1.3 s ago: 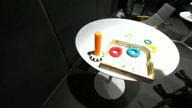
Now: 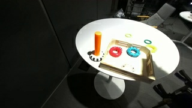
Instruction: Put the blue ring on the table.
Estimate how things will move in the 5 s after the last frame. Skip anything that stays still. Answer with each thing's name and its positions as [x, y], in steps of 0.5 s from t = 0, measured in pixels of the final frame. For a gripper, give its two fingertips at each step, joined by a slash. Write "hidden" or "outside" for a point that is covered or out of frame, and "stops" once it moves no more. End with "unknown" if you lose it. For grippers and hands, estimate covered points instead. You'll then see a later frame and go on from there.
blue ring: [133, 52] [133, 52] [133, 52] [133, 52] [133, 52] [133, 52] [133, 52] [133, 52] [133, 52] [132, 52] [133, 48]
gripper: outside [183, 27]/[174, 29] [167, 29]/[158, 32] [165, 29]/[156, 32] [157, 31]/[147, 34] [149, 39]/[140, 42] [143, 47]/[135, 50] [137, 49]/[129, 53] [132, 50]/[125, 54] [131, 52]/[124, 56] [129, 53]/[126, 55]

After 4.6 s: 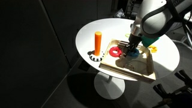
blue ring: [132, 52] [133, 47] [134, 41] [136, 37] [145, 38] [153, 41] [157, 45] [159, 46] [157, 47] stops
gripper: [131, 53]/[125, 56] [128, 53]/[126, 54] [127, 43]/[125, 45] [133, 38]/[130, 39] [141, 39]/[138, 40] [149, 43]/[146, 43] [154, 46]/[150, 47] [156, 47]/[151, 48] [159, 46]/[149, 48] [161, 45]/[151, 48] [170, 37]/[159, 40]

